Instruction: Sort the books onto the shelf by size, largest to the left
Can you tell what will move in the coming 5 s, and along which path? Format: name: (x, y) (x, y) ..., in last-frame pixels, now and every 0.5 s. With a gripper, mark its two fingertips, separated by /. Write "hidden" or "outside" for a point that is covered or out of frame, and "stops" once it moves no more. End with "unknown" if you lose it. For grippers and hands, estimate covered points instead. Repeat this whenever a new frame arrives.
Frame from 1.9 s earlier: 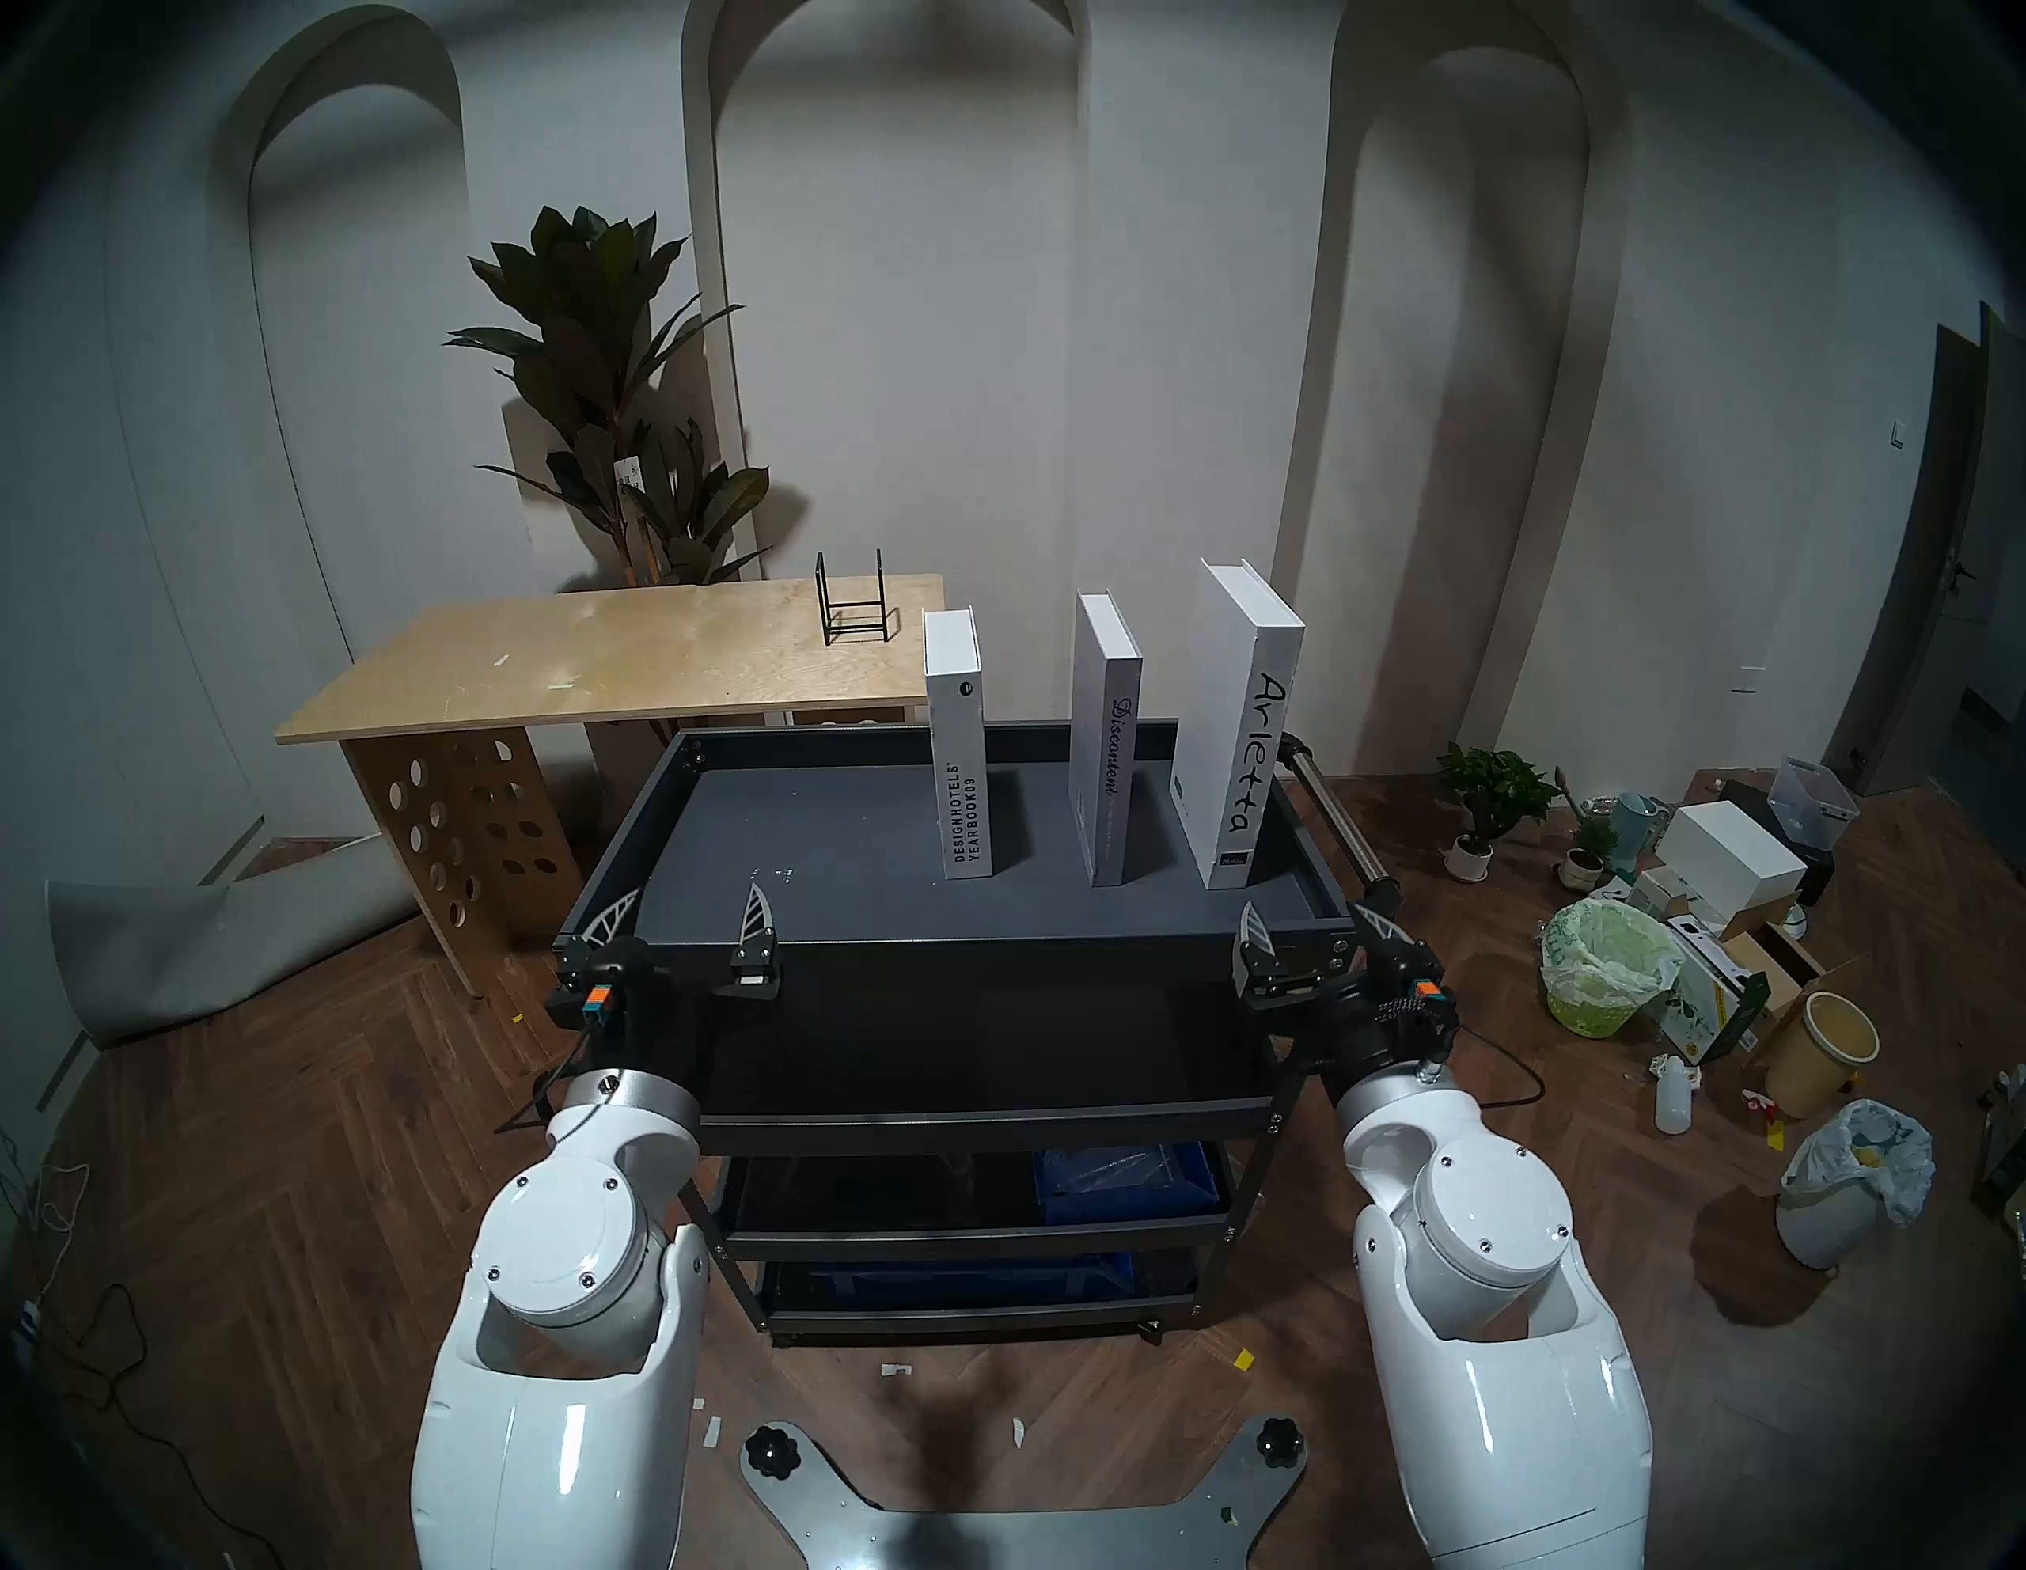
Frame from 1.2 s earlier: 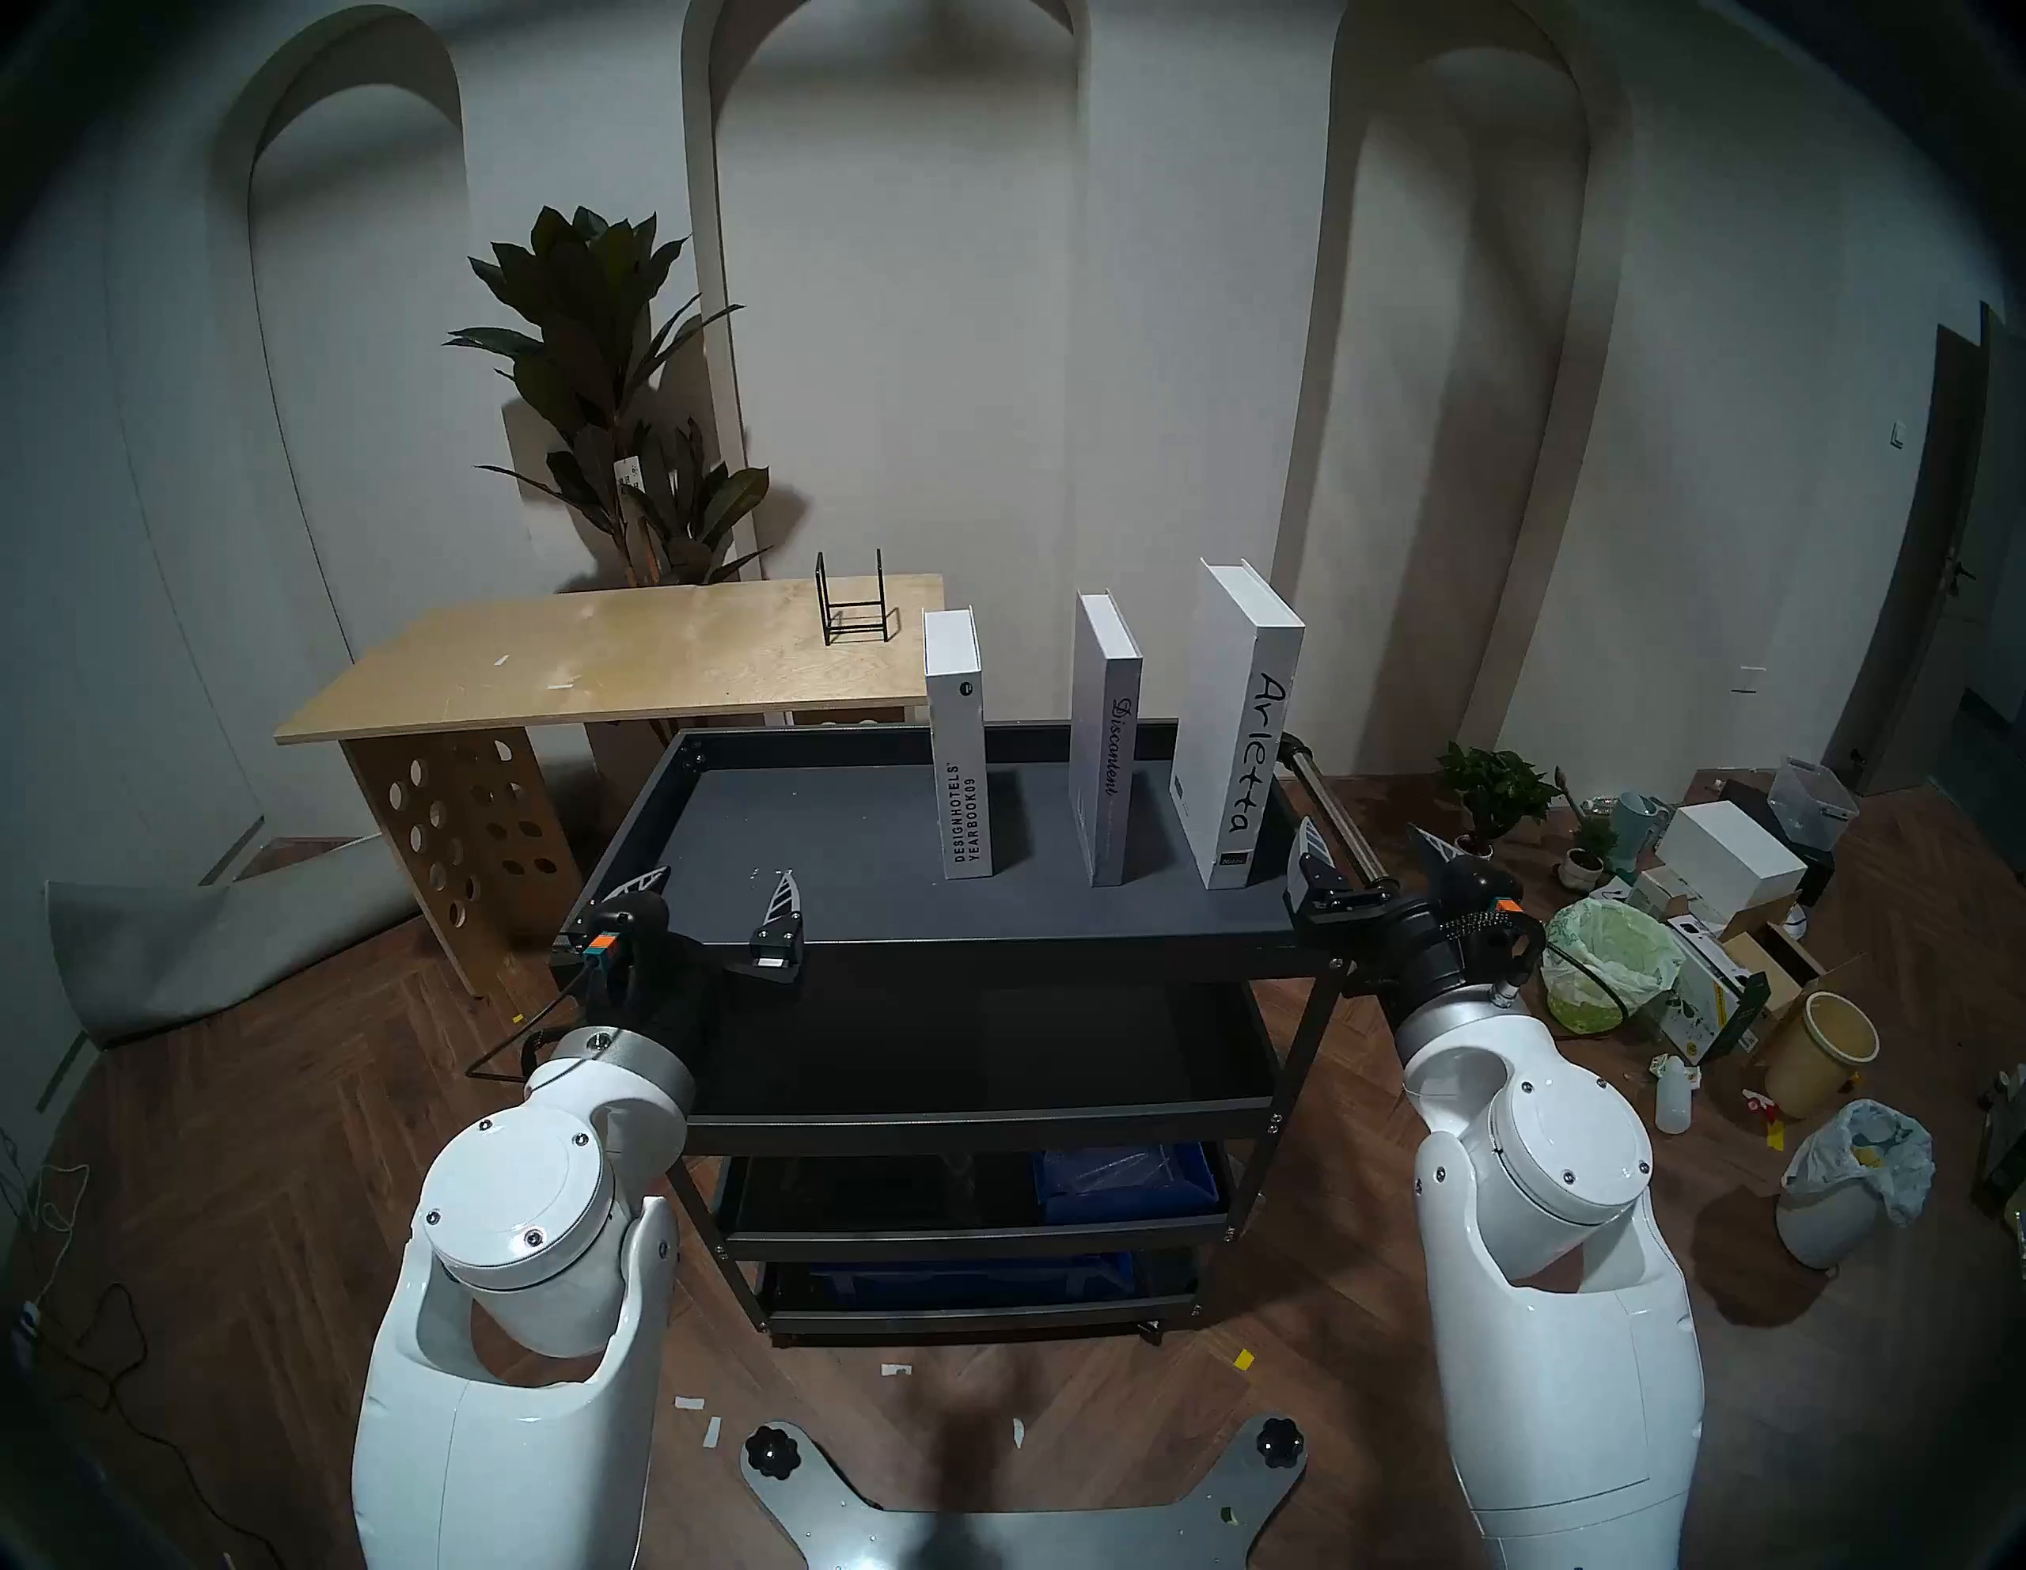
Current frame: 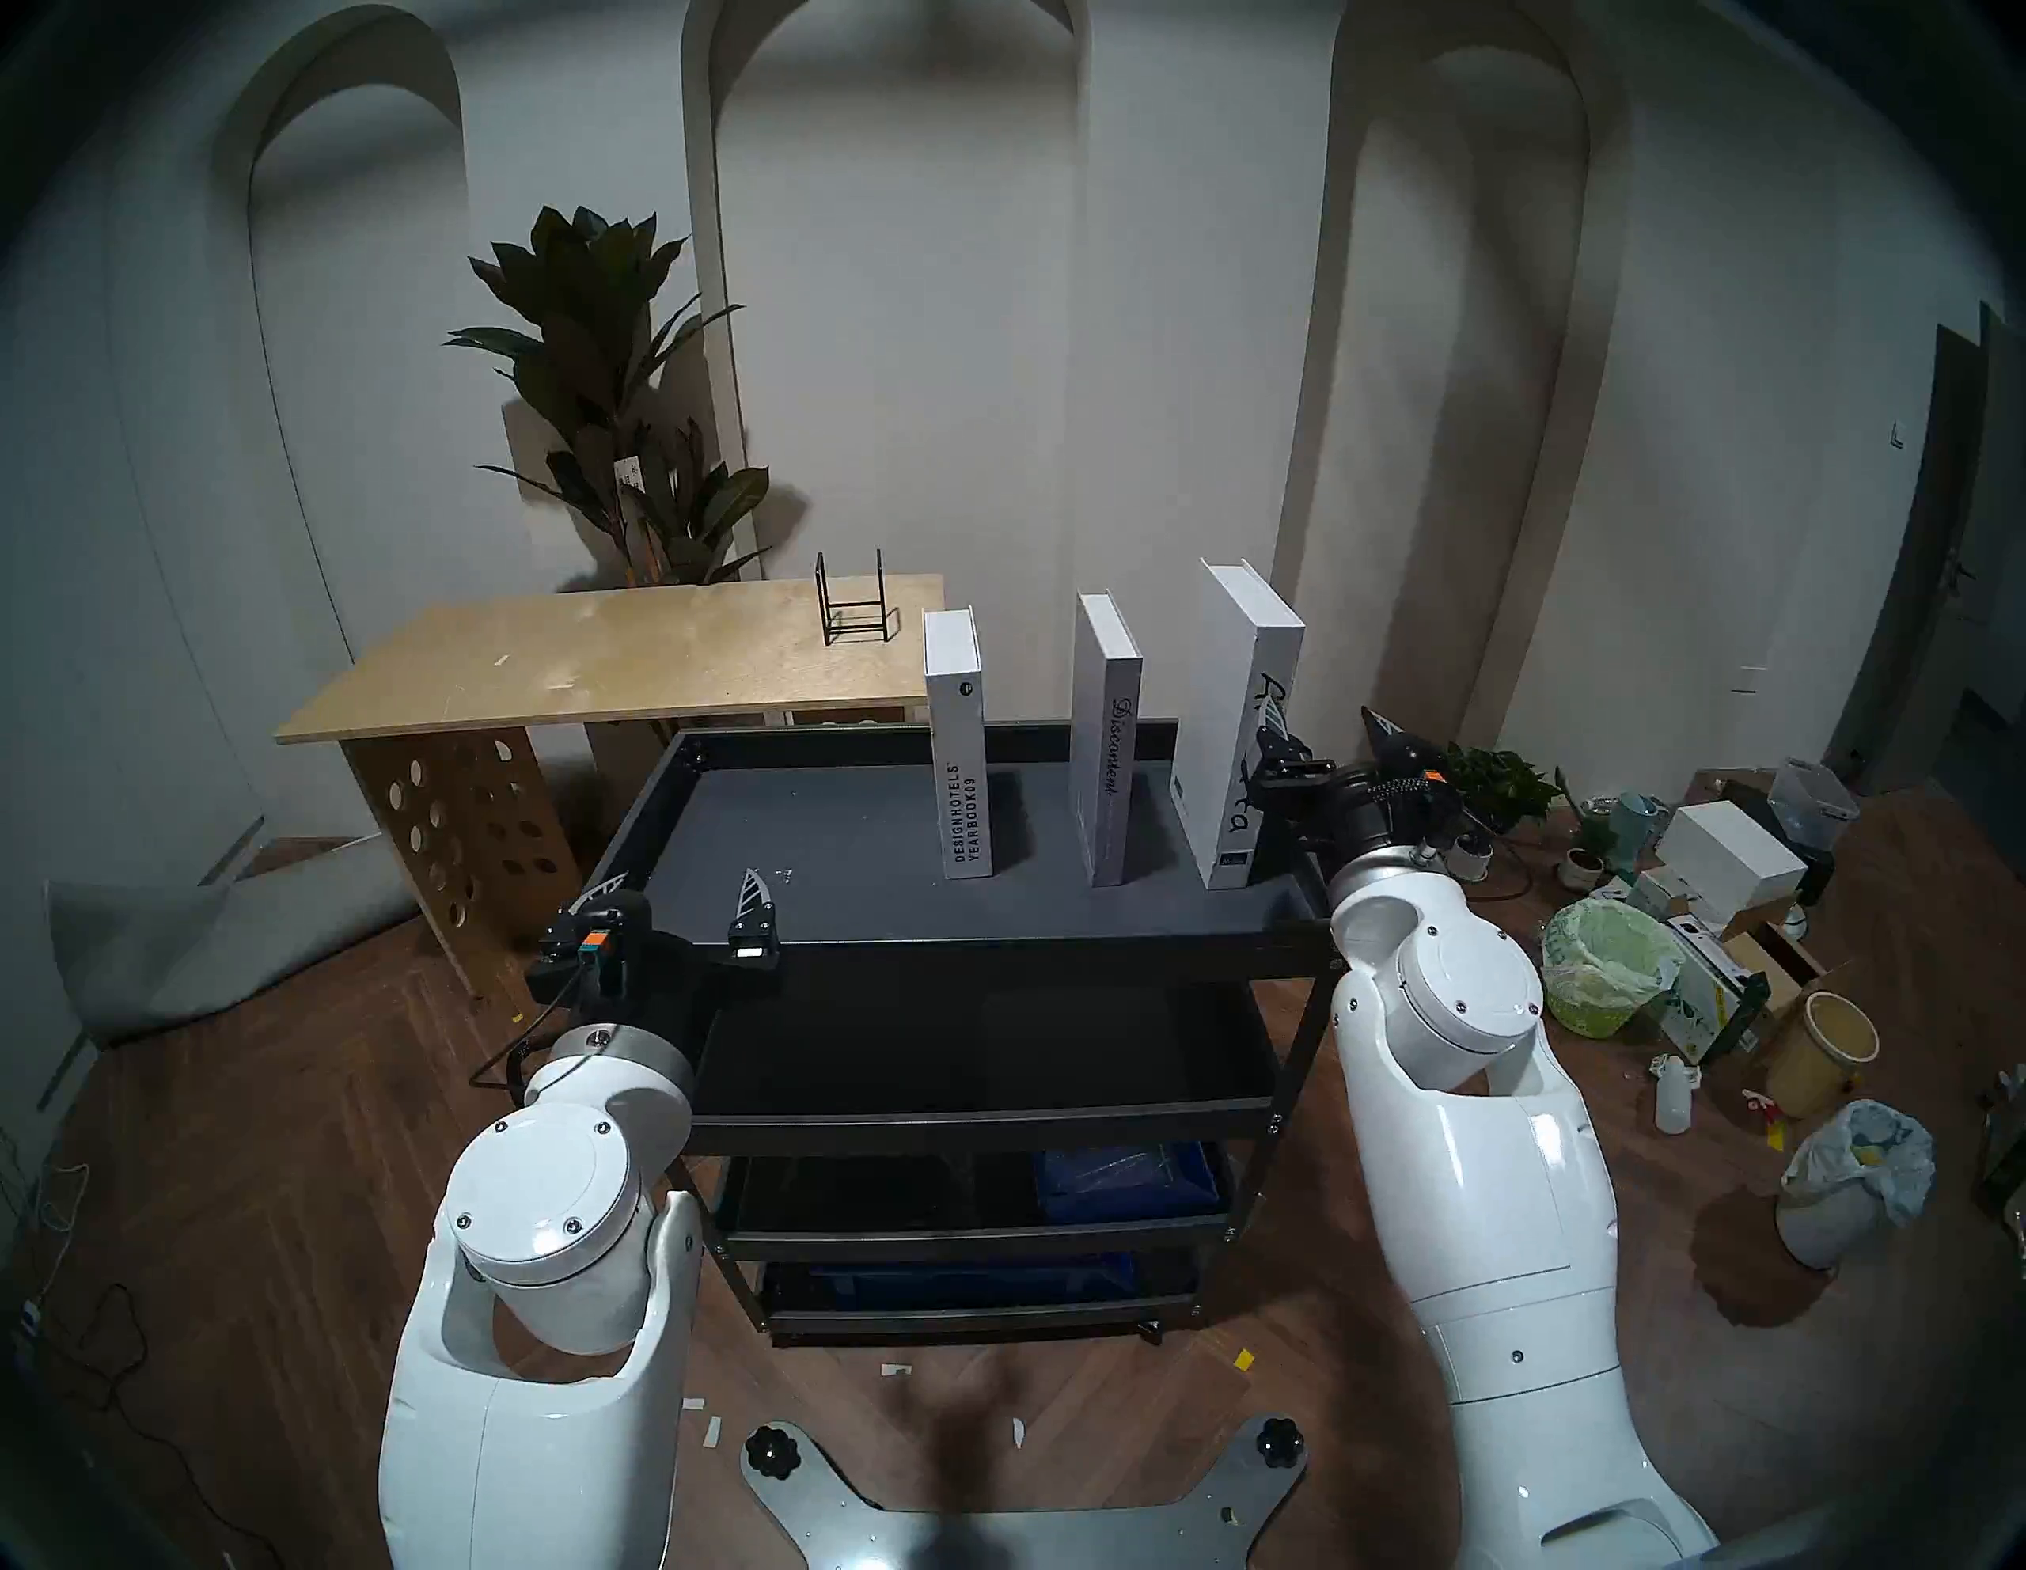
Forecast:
large white Arietta book: (1235, 725) (1235, 725) (1235, 725) (1231, 722) (1274, 647) (1229, 536) (1123, 401) (1009, 366) (881, 481) (781, 586) (793, 652)
robot's left gripper: (626, 880)/(738, 876) (616, 880)/(729, 873) (613, 882)/(726, 874) (612, 881)/(724, 873) (619, 877)/(729, 869) (586, 871)/(697, 861) (524, 867)/(638, 854) (371, 865)/(488, 843) (311, 872)/(426, 843) (295, 888)/(407, 858) (295, 897)/(405, 868)
robot's right gripper: (1347, 709)/(1257, 697) (1302, 684)/(1216, 673) (1274, 656)/(1189, 646) (1286, 628)/(1203, 617) (1303, 591)/(1267, 585) (1396, 382)/(1355, 371) (1295, 198)/(1252, 180) (1046, 196)/(1002, 177) (826, 303)/(779, 294) (782, 470)/(738, 471) (791, 588)/(752, 593)

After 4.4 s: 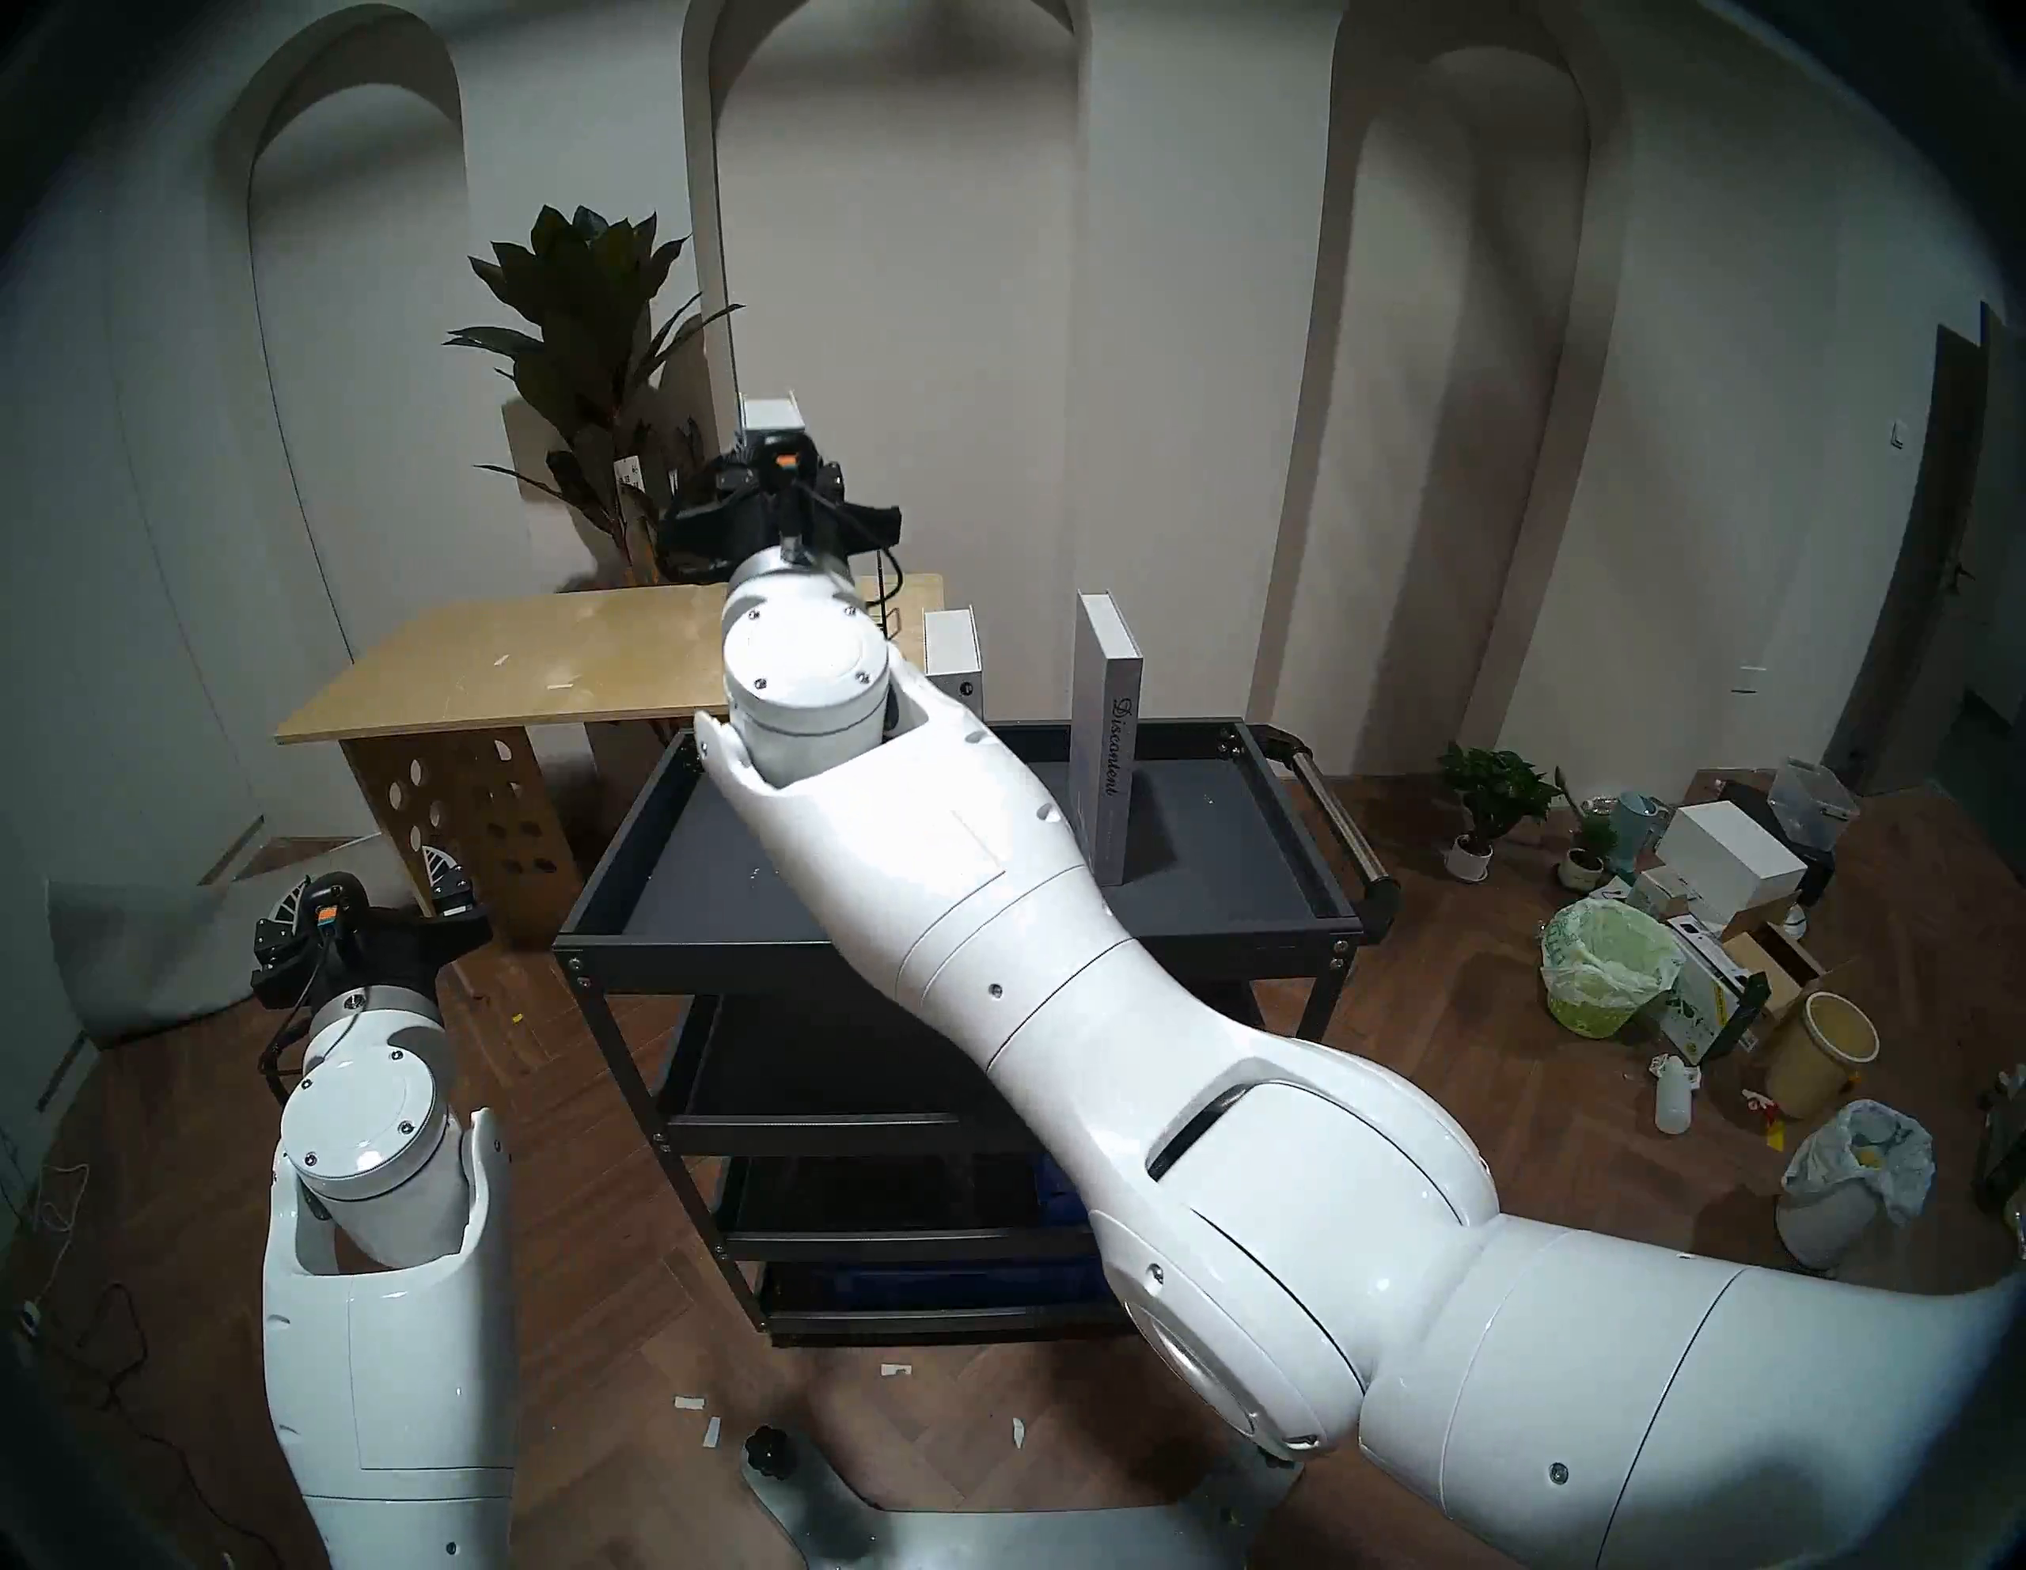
large white Arietta book: (779, 573) (791, 639) (802, 705) (812, 731) stops
robot's left gripper: (295, 885)/(408, 855) (298, 895)/(409, 865) (286, 905)/(395, 875) (285, 913)/(395, 884) (285, 921)/(395, 893) (285, 922)/(396, 894) (309, 909)/(421, 883) (357, 878)/(470, 856) (424, 782)/(542, 768) (505, 724)/(626, 717) (524, 722)/(646, 716)
robot's right gripper: (777, 437)/(731, 437) (791, 572)/(750, 577) (794, 613)/(755, 617) (804, 630)/(765, 631) (806, 638)/(767, 638) (843, 656)/(754, 652) (863, 595)/(764, 570) (913, 437)/(818, 371) (1172, 362)/(1095, 285) (1318, 397)/(1240, 332) (1247, 409)/(1156, 362)

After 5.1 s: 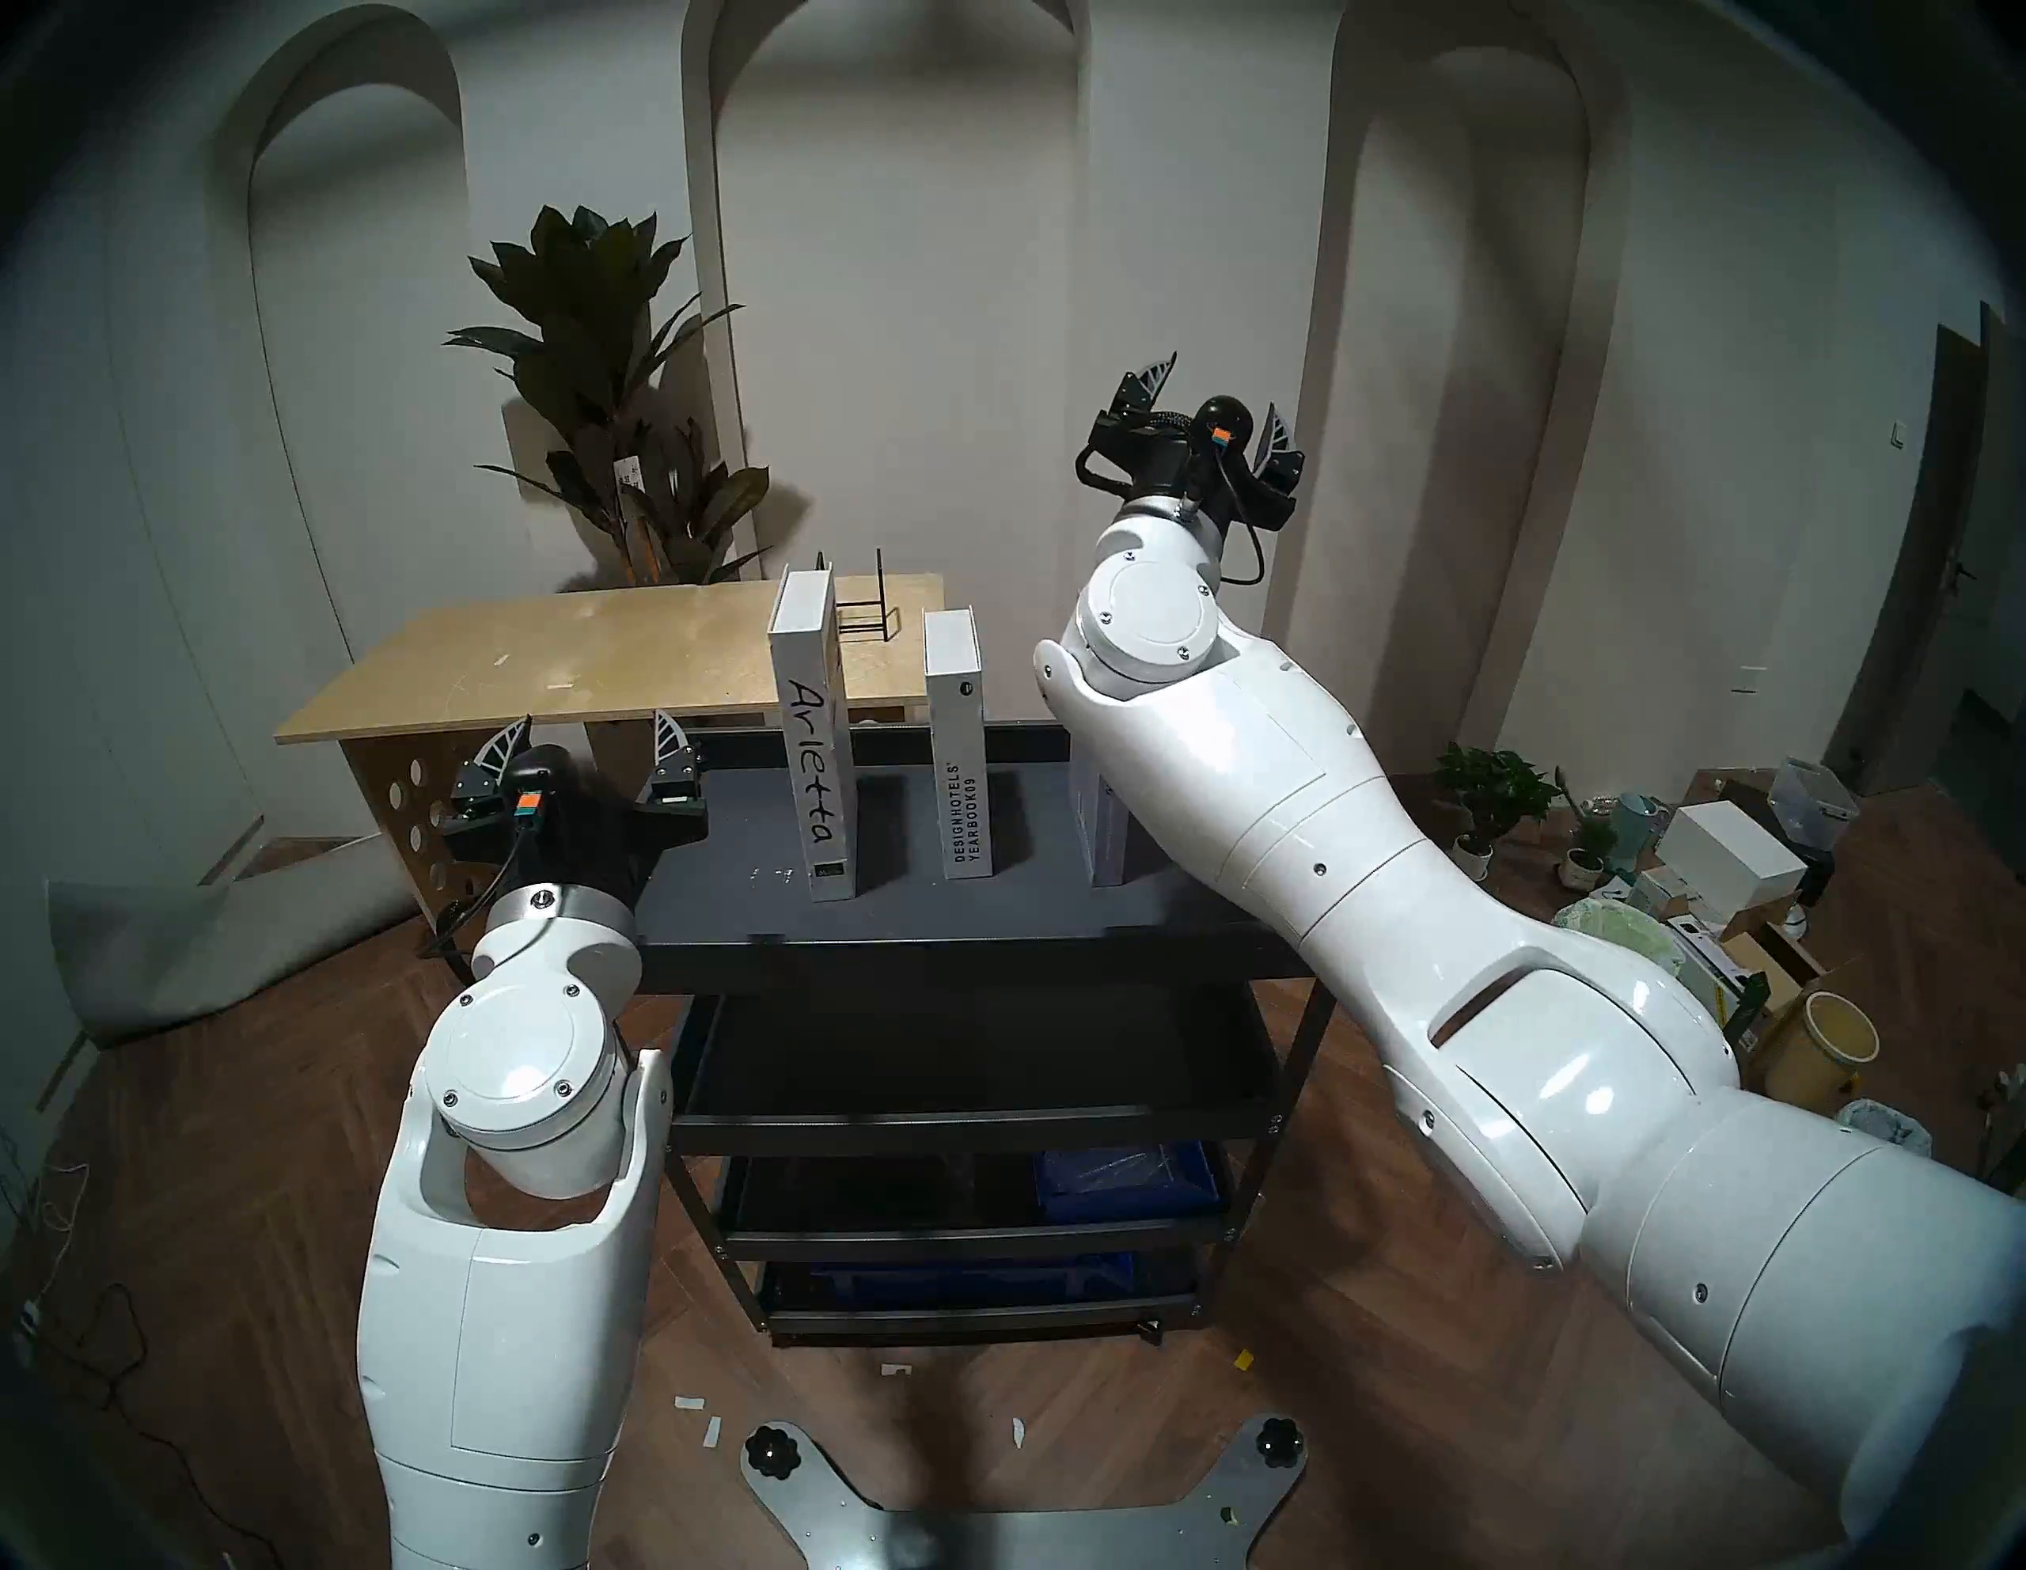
robot's left gripper: (522, 722)/(644, 716) (533, 723)/(654, 716) (558, 720)/(680, 714) (589, 717)/(710, 713) (630, 675)/(757, 672) (649, 648)/(782, 643) (551, 671)/(685, 660) (465, 710)/(595, 694) (427, 732)/(554, 713) (430, 736)/(554, 719) (414, 735)/(538, 717)
robot's right gripper: (1250, 406)/(1158, 361) (1295, 419)/(1200, 379) (1304, 463)/(1208, 428) (1320, 507)/(1226, 476) (1342, 560)/(1250, 537) (1236, 641)/(1148, 635) (1072, 707)/(985, 727) (1035, 709)/(941, 736) (1003, 698)/(905, 719) (1004, 660)/(906, 669) (984, 649)/(888, 652)

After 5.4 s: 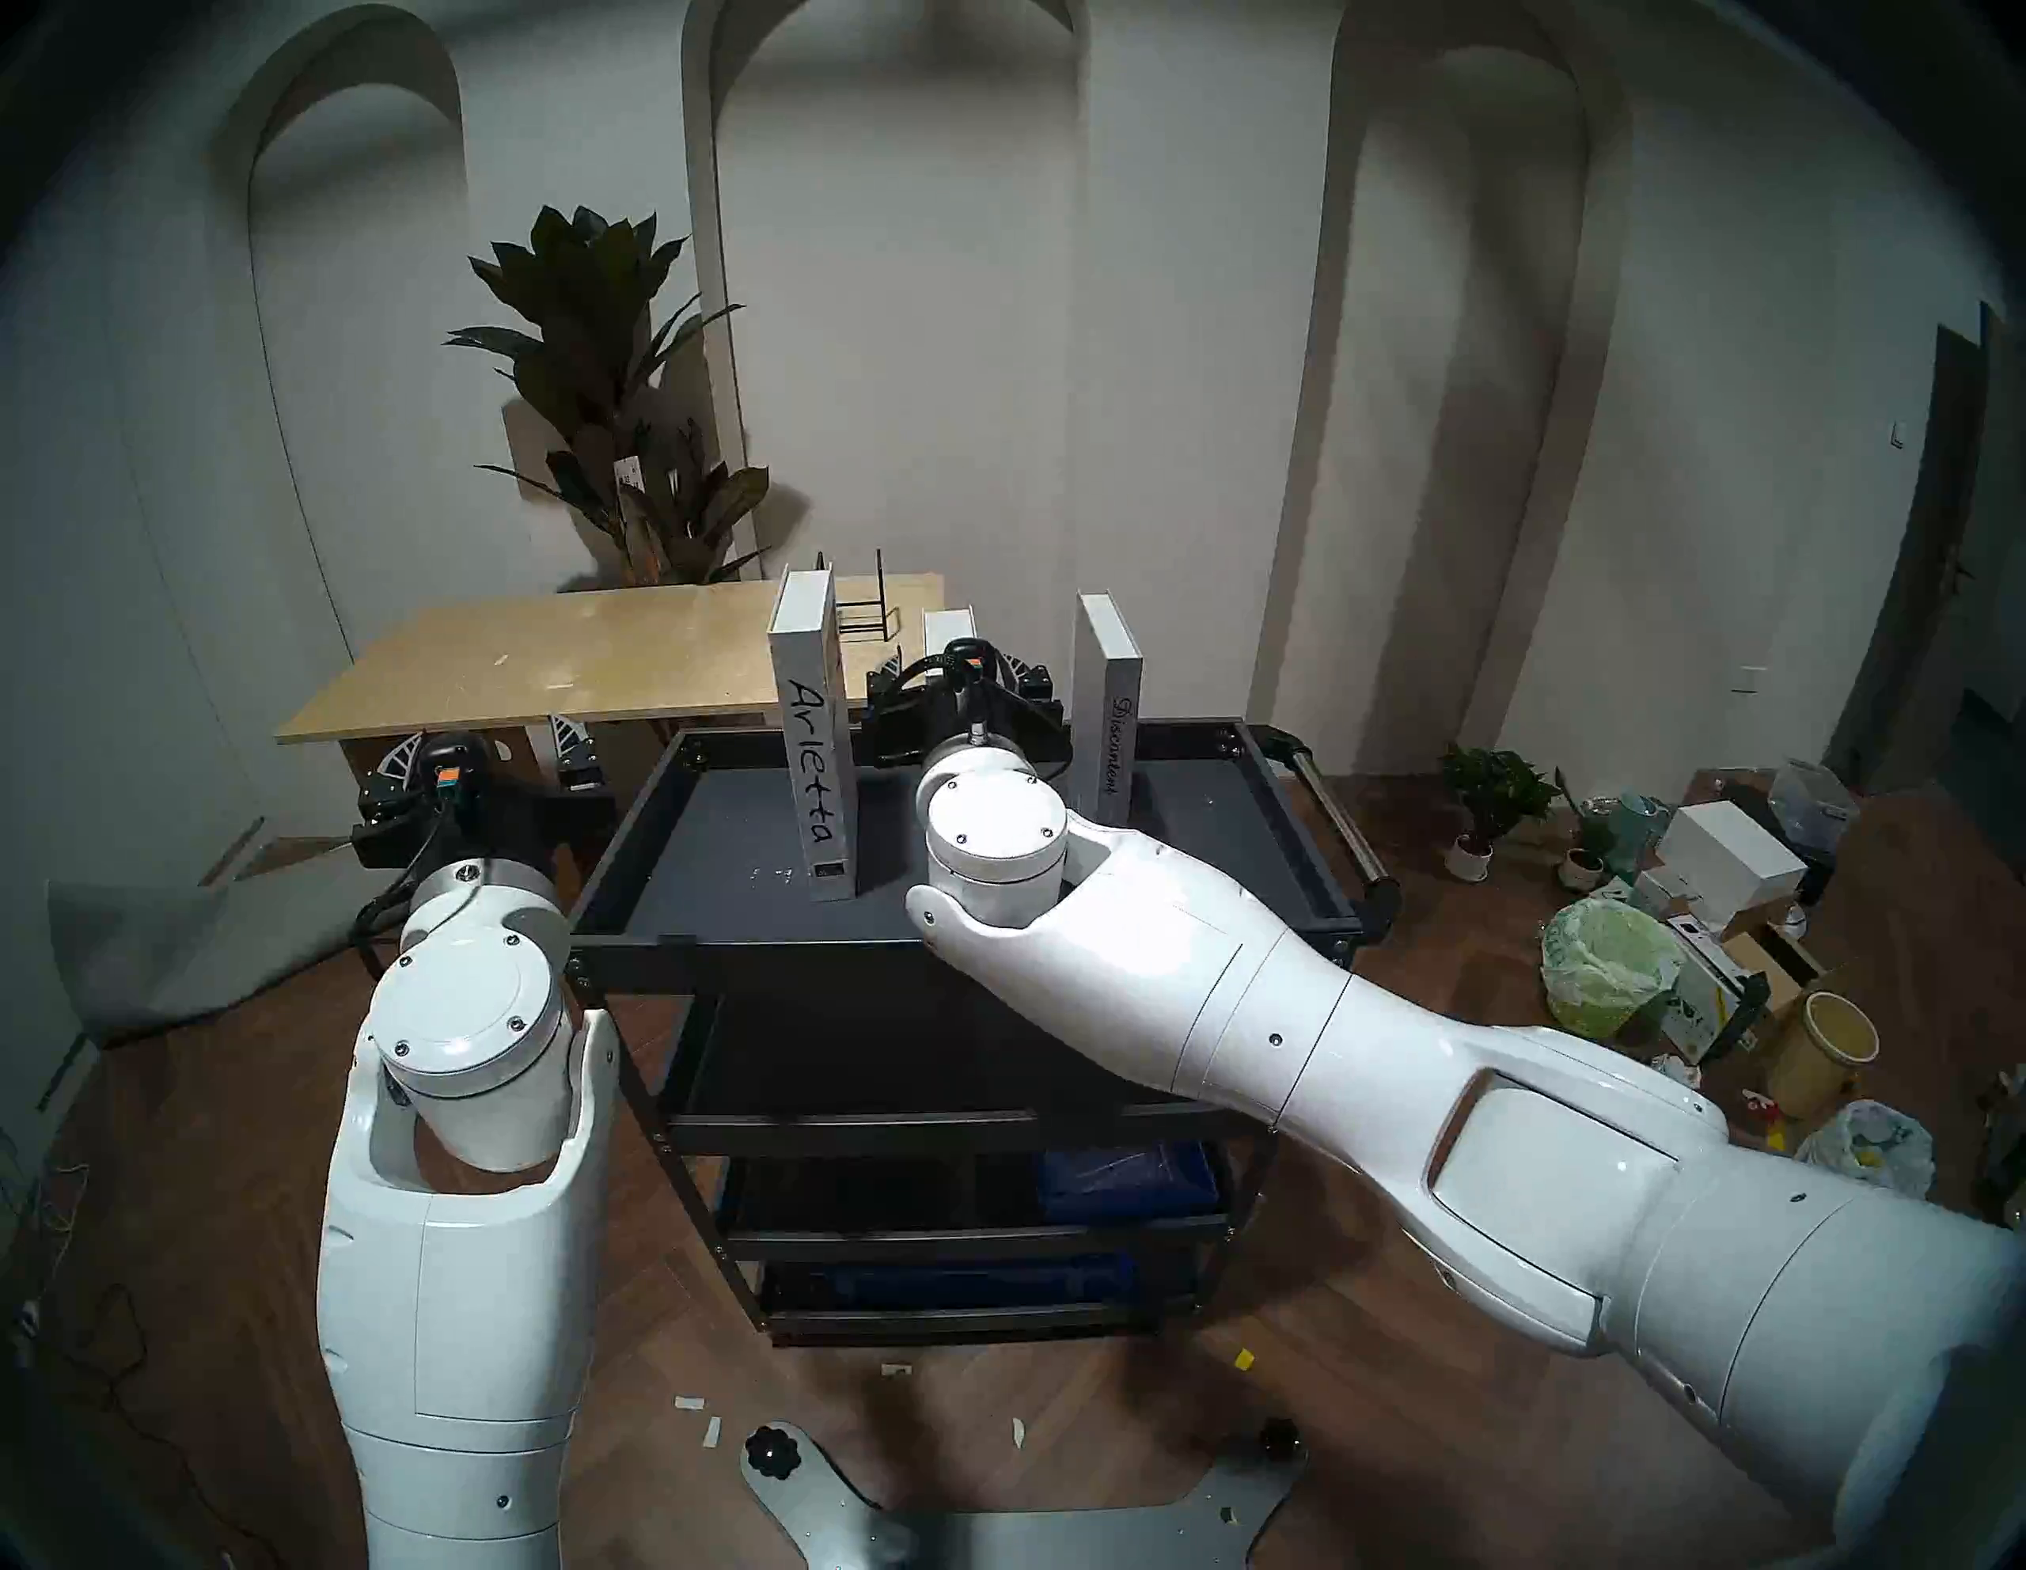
short thick white book: (956, 744) (956, 744) (944, 738) (998, 547) (1080, 310) (1230, 344) (1269, 524) (1253, 631) (1233, 663) (1214, 694) (1212, 711)
robot's left gripper: (414, 738)/(537, 721) (426, 736)/(547, 720) (420, 735)/(539, 719) (432, 734)/(551, 719) (502, 727)/(619, 718) (568, 726)/(682, 721) (589, 726)/(703, 722) (572, 727)/(689, 720) (528, 742)/(648, 730) stops
robot's right gripper: (979, 655)/(885, 658) (980, 676)/(891, 679) (946, 680)/(899, 681) (941, 535)/(896, 529) (1106, 252)/(1058, 228) (1317, 227)/(1273, 198) (1337, 443)/(1293, 424) (1281, 582)/(1238, 574) (1280, 569)/(1236, 567) (1242, 609)/(1201, 608) (1232, 638)/(1193, 636)

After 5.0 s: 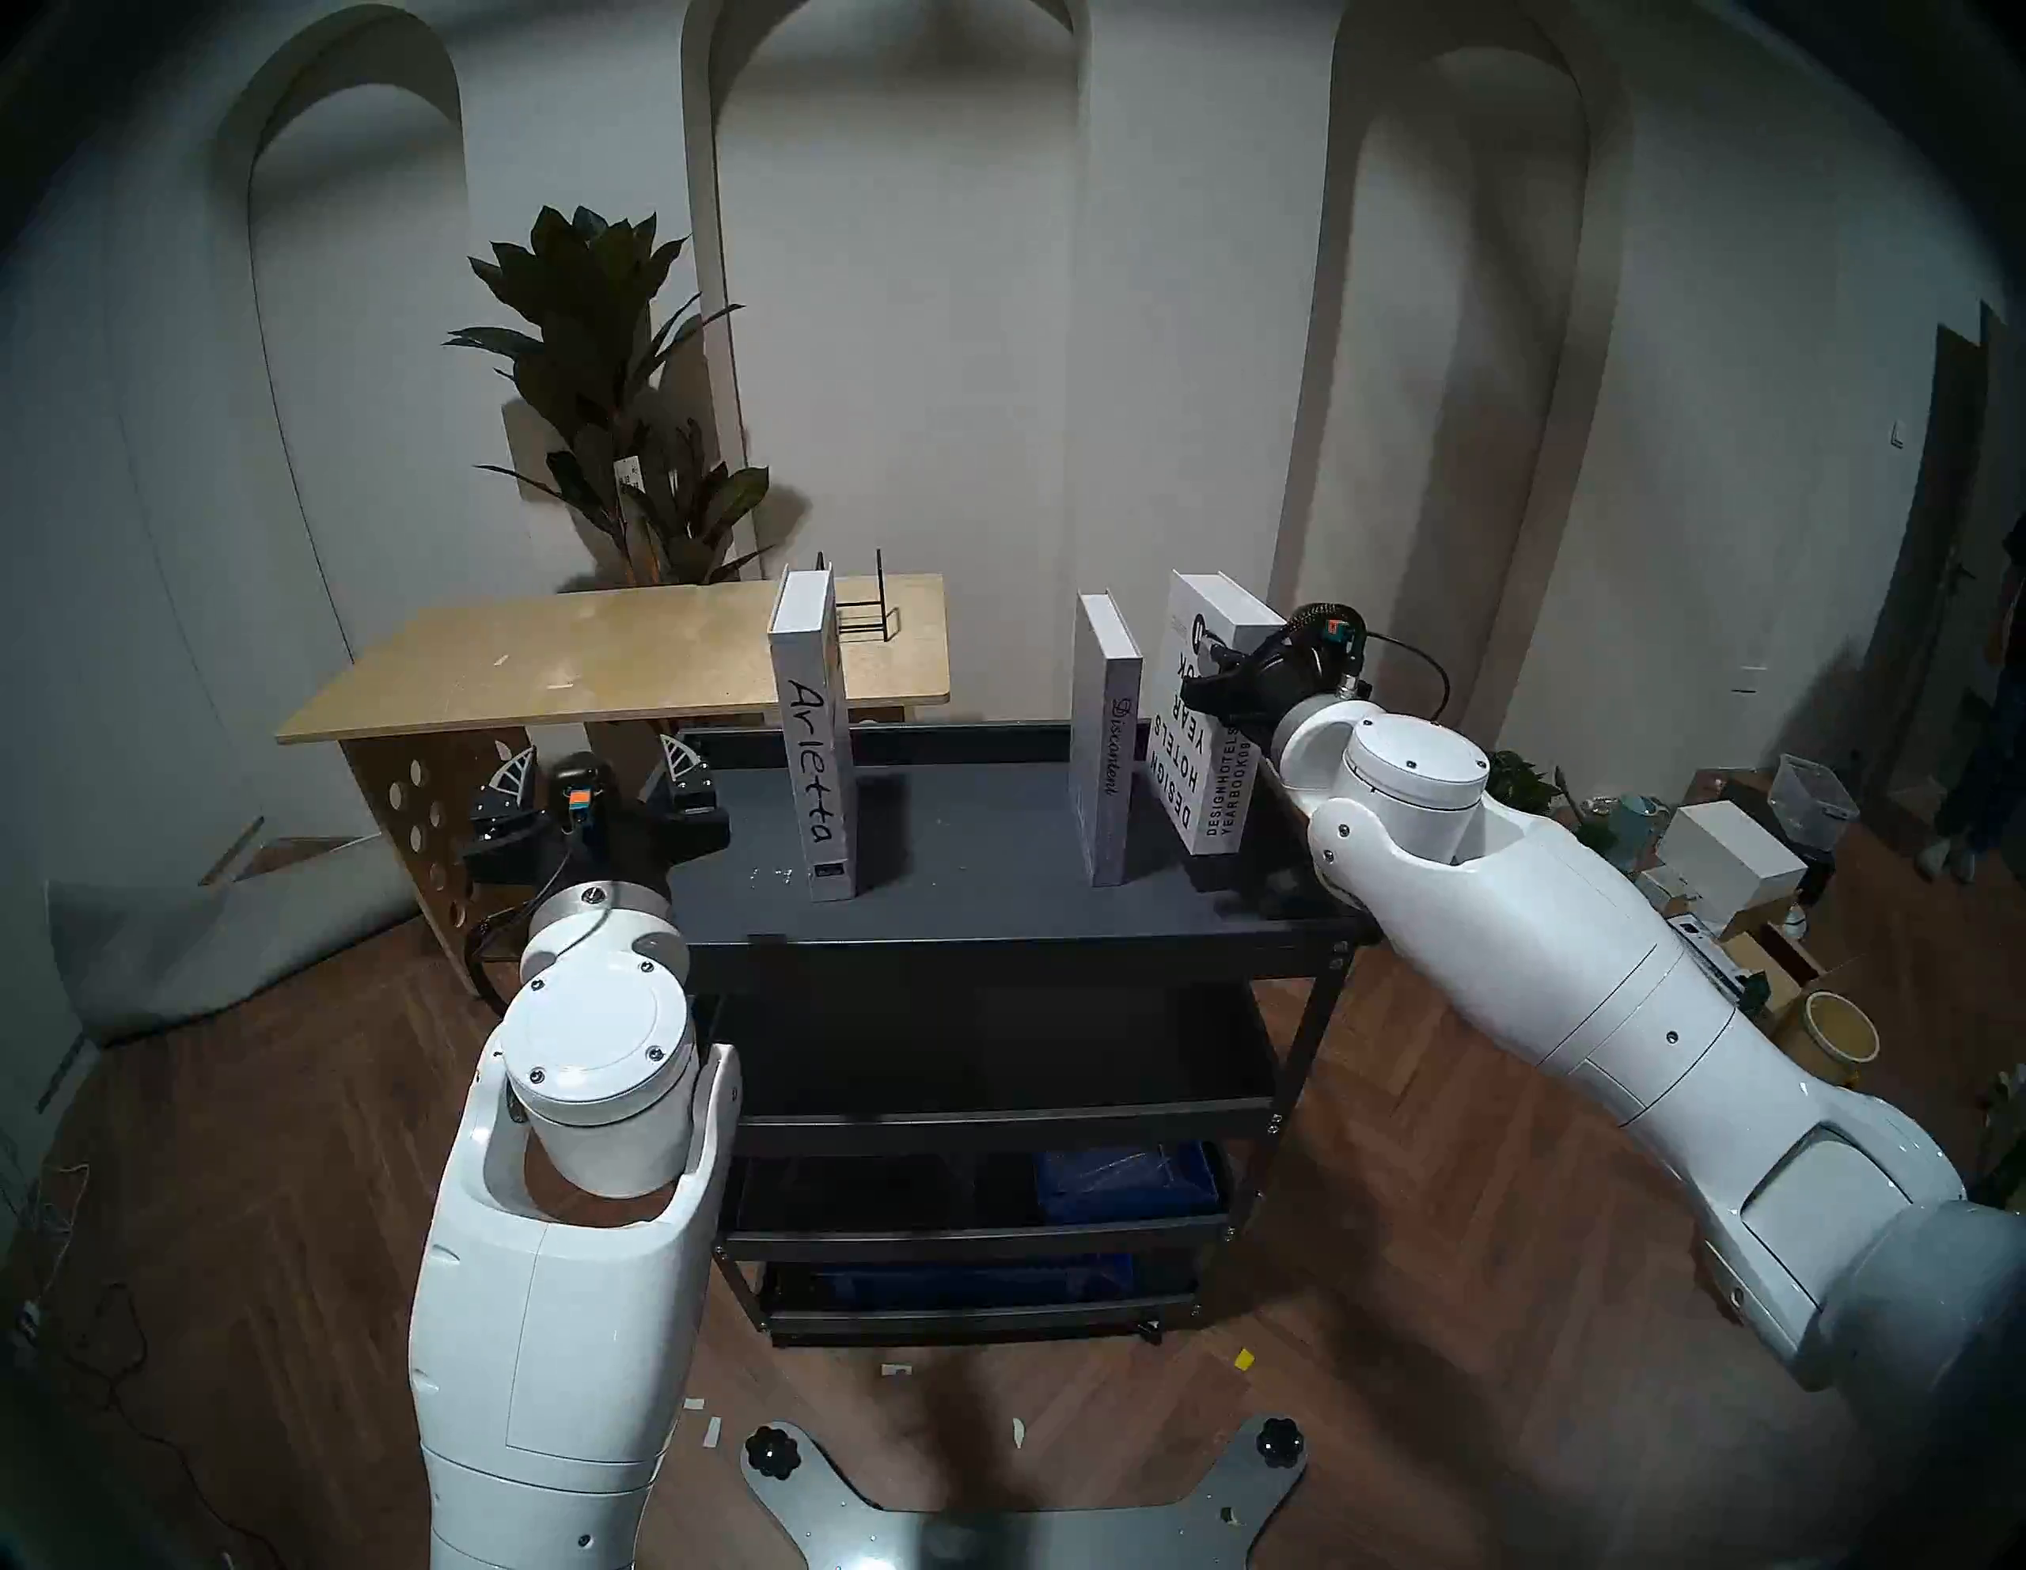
robot's left gripper: (526, 754)/(648, 742) (538, 754)/(659, 743) (541, 756)/(661, 745) (538, 755)/(656, 745) (542, 753)/(659, 743) (538, 753)/(655, 743) (527, 761)/(642, 748) (522, 765)/(635, 752) (496, 770)/(610, 754) stops
robot's right gripper: (1232, 639)/(1193, 638) (1224, 678)/(1187, 678) (1208, 683)/(1171, 683) (1226, 698)/(1150, 696) (1224, 630)/(1141, 621) (1179, 516)/(1086, 503) (1190, 558)/(1083, 556) (1198, 677)/(1096, 678) (1154, 688)/(1056, 689) (1129, 691)/(1035, 693) (1121, 689)/(1030, 690)

